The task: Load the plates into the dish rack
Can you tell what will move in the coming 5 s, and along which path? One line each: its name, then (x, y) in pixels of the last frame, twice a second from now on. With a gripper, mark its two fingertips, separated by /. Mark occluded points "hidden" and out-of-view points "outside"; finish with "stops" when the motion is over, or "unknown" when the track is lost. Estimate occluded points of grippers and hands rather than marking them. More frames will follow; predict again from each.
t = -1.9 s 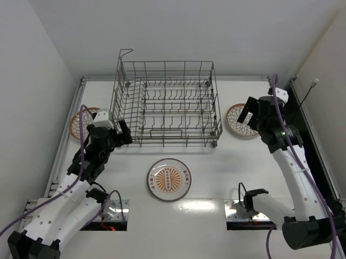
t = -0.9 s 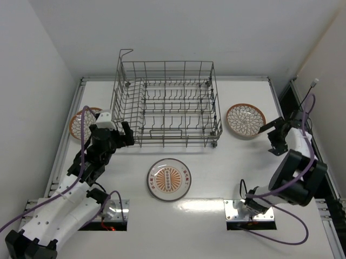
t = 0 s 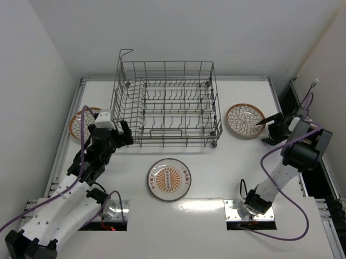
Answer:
brown-rimmed floral plate: (246, 120) (246, 116) (257, 114) (250, 103) (227, 102) (217, 104) (210, 102) (211, 101) (210, 102) (208, 104) (206, 111)
robot's right gripper: (258, 125)/(262, 138) (259, 126)/(259, 126) (269, 123)/(269, 124) (265, 113)/(265, 113) (238, 106)/(238, 106) (236, 102)/(236, 102) (219, 100)/(219, 100) (219, 99)/(219, 99) (221, 98)/(221, 98) (213, 102)/(214, 102) (209, 109)/(210, 109)

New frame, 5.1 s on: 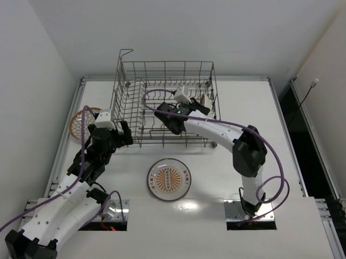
robot's right gripper: (208, 109)/(208, 109) (202, 114)/(216, 110) (213, 109)/(237, 109) (198, 115)/(218, 112) (196, 159)/(210, 156) (203, 132)/(220, 132) (198, 107)/(215, 104) (211, 104)/(225, 101) (216, 109)/(217, 109) (218, 104)/(218, 104) (217, 101)/(218, 101)

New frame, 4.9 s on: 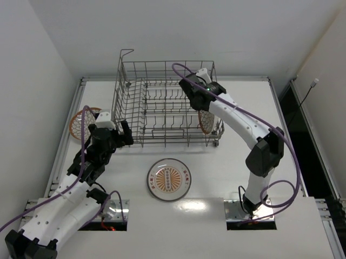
brown-rimmed floral plate: (207, 112) (208, 106) (211, 97) (208, 99) (206, 103) (206, 107) stops
robot's right gripper: (218, 102)/(218, 102) (221, 90)/(221, 90) (218, 88)/(219, 88) (214, 93)/(214, 93) (210, 96)/(211, 96) (204, 107)/(216, 103) (214, 120)/(236, 120) (195, 170)/(210, 171) (182, 172)/(191, 174) (189, 177)/(190, 177) (181, 181)/(185, 181)

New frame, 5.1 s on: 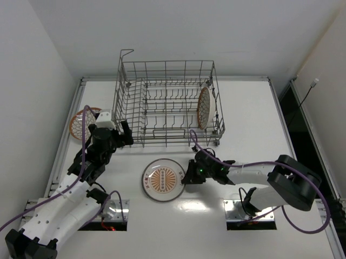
white plate with orange sunburst: (164, 180) (169, 176) (188, 139) (207, 98) (203, 97) (200, 99) (198, 105) (198, 110) stops
robot's left gripper: (111, 131)/(131, 130) (111, 131)/(131, 130) (111, 131)/(131, 130) (111, 131)/(131, 130) (111, 132)/(131, 130) (111, 132)/(131, 131) (111, 132)/(131, 131) (107, 132)/(127, 129) (89, 131)/(107, 120) (83, 142)/(89, 124) (92, 144)/(94, 127)
robot's right gripper: (183, 182)/(183, 183) (186, 173)/(186, 173) (212, 134)/(212, 134) (222, 98)/(222, 98) (213, 94)/(213, 94) (206, 96)/(206, 96) (202, 104)/(202, 104) (194, 103)/(209, 102) (203, 131)/(222, 130) (197, 147)/(215, 143) (195, 149)/(212, 143)

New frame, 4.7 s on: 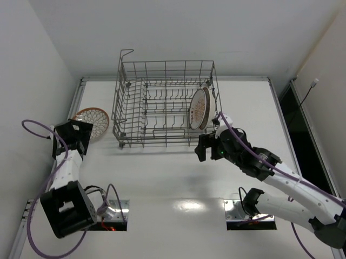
brown-rimmed floral plate: (89, 124) (89, 124) (89, 124) (93, 123) (74, 101) (89, 83) (131, 87) (163, 108) (175, 115) (181, 118) (197, 100)
robot's left gripper: (88, 143)/(92, 125) (93, 148)/(95, 130) (93, 143)/(94, 130) (94, 133)/(94, 133) (83, 123)/(84, 123) (71, 94)/(71, 93) (123, 104)/(123, 104) (148, 120)/(149, 120) (164, 129)/(164, 129) (165, 128)/(165, 128) (150, 106)/(166, 102)
robot's right gripper: (195, 149)/(213, 144) (194, 151)/(212, 144) (196, 154)/(213, 148) (198, 157)/(216, 150) (196, 158)/(213, 151) (194, 159)/(210, 151) (186, 115)/(204, 109) (192, 111)/(203, 111) (192, 116)/(199, 117) (199, 120)/(199, 120) (214, 101)/(214, 101)

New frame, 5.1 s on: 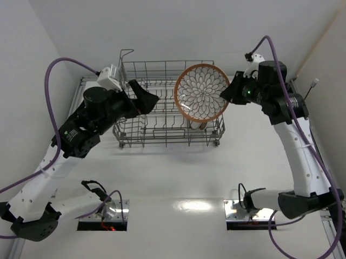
brown-rimmed floral plate: (202, 93) (202, 97) (193, 100) (195, 97) (191, 99) (188, 102) (184, 106) (184, 110) (187, 111) stops
robot's left gripper: (140, 101)/(158, 97) (109, 109)/(133, 106) (99, 118)/(123, 115) (97, 119)/(122, 117) (94, 122)/(119, 120) (92, 127)/(117, 125) (93, 129)/(117, 127) (93, 131)/(118, 129) stops
robot's right gripper: (222, 94)/(222, 94) (215, 93)/(215, 93) (206, 93)/(207, 93) (206, 92)/(207, 92) (199, 94)/(200, 94) (195, 98)/(196, 98) (191, 102)/(191, 101) (182, 117)/(190, 113) (185, 113)/(194, 111) (187, 102)/(197, 102) (191, 98)/(212, 97)

